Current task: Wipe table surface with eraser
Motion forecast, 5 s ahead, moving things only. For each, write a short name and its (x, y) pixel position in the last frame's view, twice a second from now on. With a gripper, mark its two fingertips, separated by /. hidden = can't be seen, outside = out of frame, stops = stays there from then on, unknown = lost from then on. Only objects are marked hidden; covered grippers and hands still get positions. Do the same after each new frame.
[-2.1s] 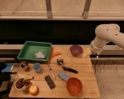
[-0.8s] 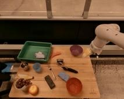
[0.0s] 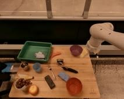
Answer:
robot's right gripper: (83, 58)/(95, 53) (69, 59)/(79, 52) (66, 60)/(75, 52) (65, 61)/(74, 53) (52, 66)/(60, 56) (50, 67)/(57, 57) (48, 70)/(55, 60) (44, 79)/(52, 69) (45, 80)/(53, 70) (45, 80)/(54, 71) (46, 82)/(55, 74)

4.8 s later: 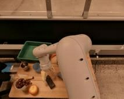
black rectangular eraser: (50, 82) (50, 82) (50, 82) (50, 82) (50, 83) (50, 83) (52, 80) (50, 77) (48, 80) (48, 83) (51, 83)
robot's right gripper: (46, 81)/(55, 72) (45, 84)/(55, 76) (44, 87)/(54, 78) (44, 87)/(54, 79) (45, 86)/(52, 80) (48, 83)/(51, 81) (51, 81)/(54, 79) (48, 76)/(51, 74) (43, 80)/(46, 77) (46, 84)/(49, 81) (50, 83)/(53, 80)

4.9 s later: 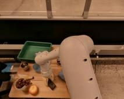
black rectangular eraser: (51, 83) (51, 79) (46, 78) (49, 82) (52, 85) (51, 80) (48, 79) (48, 81) (51, 81) (50, 79) (46, 79)
robot's right gripper: (49, 84)/(52, 81) (49, 80)/(52, 78) (45, 78)/(48, 75) (44, 83)/(47, 80) (50, 85)/(53, 82) (50, 81)/(53, 78) (46, 78)/(49, 76) (45, 81)/(47, 78) (49, 83)/(52, 80) (50, 79)/(53, 76) (43, 78)/(45, 75)

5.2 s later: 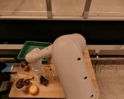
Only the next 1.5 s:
black rectangular eraser: (43, 80) (50, 83) (48, 82) (46, 81)
robot's right gripper: (41, 80)/(44, 77) (48, 83)/(51, 81) (51, 79)/(53, 77) (45, 80)/(48, 77)

